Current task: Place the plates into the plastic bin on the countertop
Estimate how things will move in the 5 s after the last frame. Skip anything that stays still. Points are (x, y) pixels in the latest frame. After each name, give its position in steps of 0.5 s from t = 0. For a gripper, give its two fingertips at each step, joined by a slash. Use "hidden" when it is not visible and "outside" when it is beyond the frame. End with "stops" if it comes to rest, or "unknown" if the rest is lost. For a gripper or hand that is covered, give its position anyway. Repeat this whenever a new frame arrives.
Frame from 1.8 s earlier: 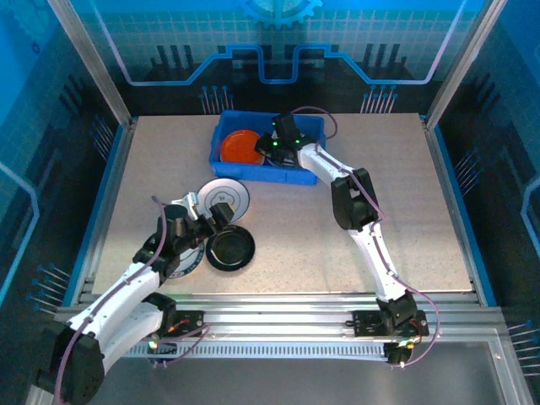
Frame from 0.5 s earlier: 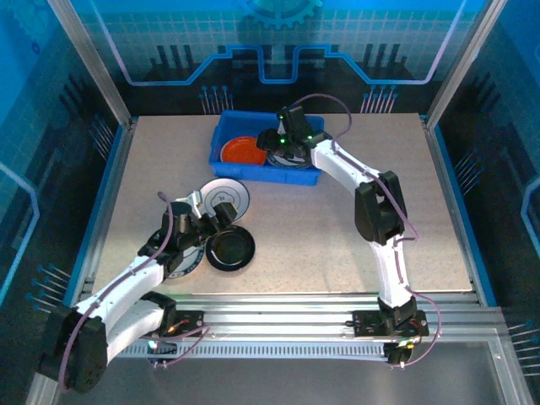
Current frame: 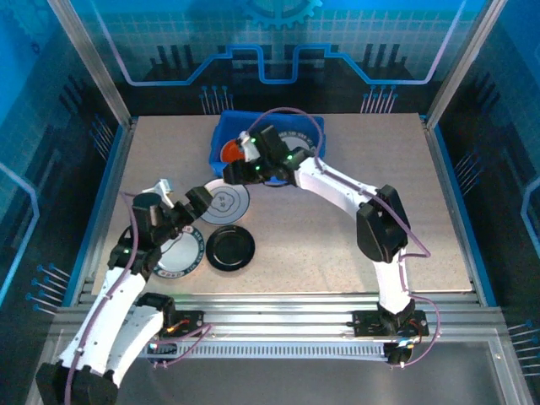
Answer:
black plate: (230, 248) (230, 248) (230, 248) (230, 248) (230, 248) (230, 248) (235, 246) (248, 237) (253, 224) (255, 218) (265, 172)
robot's left gripper: (191, 208)/(209, 193) (185, 218)/(198, 198) (199, 227)/(214, 210) (209, 234)/(228, 220) (210, 233)/(229, 220) (210, 234)/(229, 220) (210, 234)/(229, 221) (214, 232)/(232, 219) (232, 222)/(232, 222) (235, 217)/(235, 217) (226, 214)/(243, 203)
robot's right gripper: (225, 179)/(235, 178) (218, 226)/(229, 223) (258, 243)/(268, 242) (254, 240)/(262, 241) (253, 245)/(259, 245) (250, 245)/(255, 246) (253, 246)/(253, 246) (273, 231)/(273, 231) (275, 225)/(275, 226) (274, 218)/(275, 218) (286, 175)/(286, 176)

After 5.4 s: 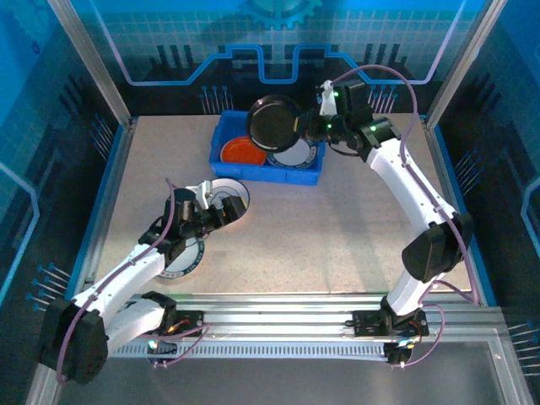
black plate: (275, 123) (268, 120) (251, 124) (241, 143) (241, 149) (243, 151) stops
robot's left gripper: (227, 214)/(245, 204) (226, 218)/(244, 209) (225, 224)/(244, 215) (226, 224)/(244, 215) (227, 225)/(245, 216) (227, 227)/(246, 218) (230, 230)/(249, 221) (231, 228)/(250, 219) (229, 227)/(249, 218) (228, 221)/(247, 213) (223, 219)/(243, 211)
robot's right gripper: (297, 127)/(297, 127) (287, 125)/(288, 126) (267, 131)/(267, 131) (258, 146)/(258, 147) (255, 151)/(258, 153) (255, 153)/(261, 156) (260, 152)/(267, 155) (261, 153)/(266, 155) (261, 144)/(265, 146) (267, 136)/(278, 139) (264, 194)/(278, 192)

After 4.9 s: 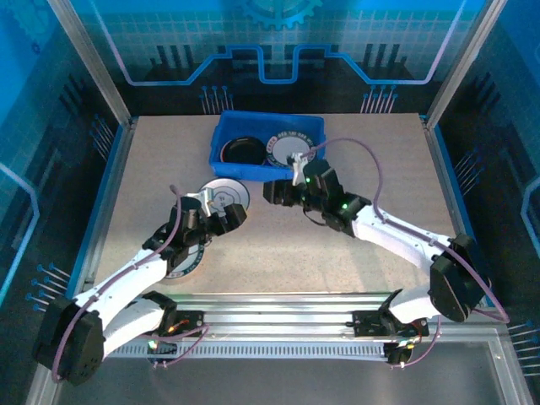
white plate with central emblem: (223, 202) (223, 202) (223, 202) (222, 201) (221, 201) (219, 201) (234, 209) (247, 216) (252, 219) (251, 215) (252, 198)
robot's left gripper: (225, 220)/(245, 211) (215, 218)/(236, 210) (212, 223)/(232, 213) (212, 223)/(232, 212) (212, 224)/(232, 213) (211, 224)/(231, 213) (211, 225)/(231, 214) (213, 223)/(233, 212) (218, 223)/(233, 213) (226, 217)/(227, 216) (227, 203)/(228, 203)
robot's right gripper: (264, 186)/(278, 185) (255, 206)/(266, 206) (244, 208)/(254, 211) (246, 211)/(253, 214) (241, 206)/(246, 209) (243, 206)/(243, 206) (253, 213)/(253, 214) (279, 227)/(279, 227) (277, 224)/(277, 224) (276, 221)/(276, 222) (288, 208)/(294, 213)

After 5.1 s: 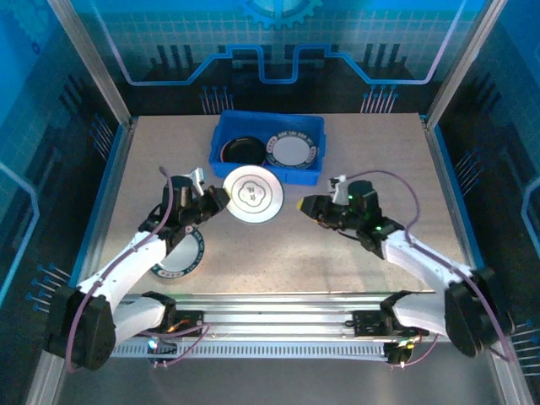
white plate with central emblem: (252, 194) (264, 168) (273, 156) (282, 144) (289, 136) (292, 143) (292, 146) stops
robot's left gripper: (228, 195)/(229, 195) (240, 168)/(241, 168) (254, 142)/(254, 142) (265, 137)/(265, 137) (269, 136)/(269, 136) (272, 144)/(273, 144) (274, 146)/(280, 141) (266, 142)/(283, 135) (262, 144)/(280, 137) (256, 146)/(274, 140) (236, 176)/(257, 170)
robot's right gripper: (298, 205)/(304, 210) (324, 216)/(330, 221) (322, 218)/(328, 224) (320, 218)/(326, 224) (320, 216)/(326, 222) (321, 216)/(327, 221) (320, 215)/(327, 222) (318, 213)/(326, 219) (317, 213)/(325, 220) (309, 212)/(318, 217) (276, 216)/(287, 217)

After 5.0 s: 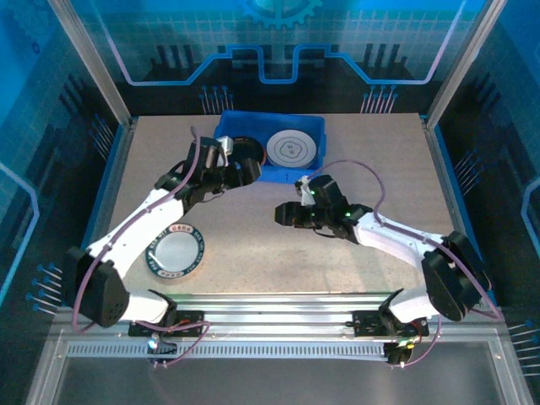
white plate with green lettered rim: (175, 251) (175, 251) (175, 251) (175, 251) (175, 251) (175, 251) (198, 247) (221, 244) (240, 235) (256, 221) (273, 208)
robot's left gripper: (236, 176)/(257, 170) (209, 187)/(229, 175) (212, 185)/(229, 172) (210, 180)/(227, 166) (204, 180)/(219, 164) (203, 184)/(218, 169) (202, 186)/(216, 170) (205, 189)/(221, 175) (229, 196)/(245, 187) (250, 201)/(258, 197) (253, 200)/(254, 200)
robot's right gripper: (275, 216)/(286, 217) (246, 220)/(254, 221) (215, 227)/(223, 229) (208, 231)/(215, 234) (200, 237)/(208, 239) (197, 240)/(204, 242) (198, 244)/(199, 244) (226, 245)/(226, 245) (293, 223)/(293, 223) (303, 213)/(304, 214) (303, 212)/(304, 213)

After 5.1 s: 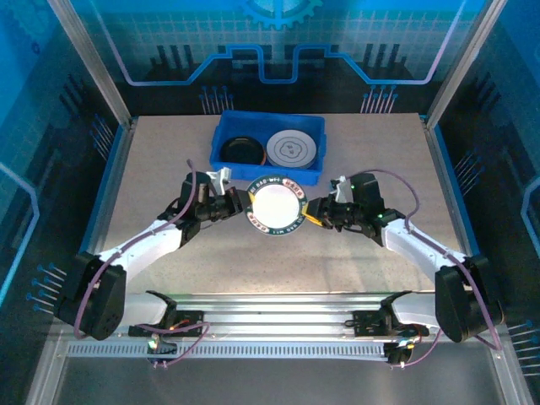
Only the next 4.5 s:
white plate with green lettered rim: (276, 205) (280, 179) (283, 153) (287, 132) (289, 135) (292, 144) (291, 148) stops
robot's left gripper: (253, 199)/(253, 198) (248, 183)/(248, 182) (264, 130)/(264, 129) (265, 127)/(266, 127) (269, 132)/(269, 132) (272, 141)/(277, 138) (268, 142)/(284, 133) (263, 140)/(285, 130) (262, 134)/(287, 128) (216, 176)/(246, 179)
robot's right gripper: (303, 211)/(306, 215) (319, 216)/(328, 221) (322, 224)/(330, 230) (319, 222)/(327, 229) (318, 219)/(326, 227) (317, 218)/(325, 226) (319, 217)/(327, 224) (324, 218)/(332, 224) (330, 205)/(350, 213) (322, 196)/(348, 197)

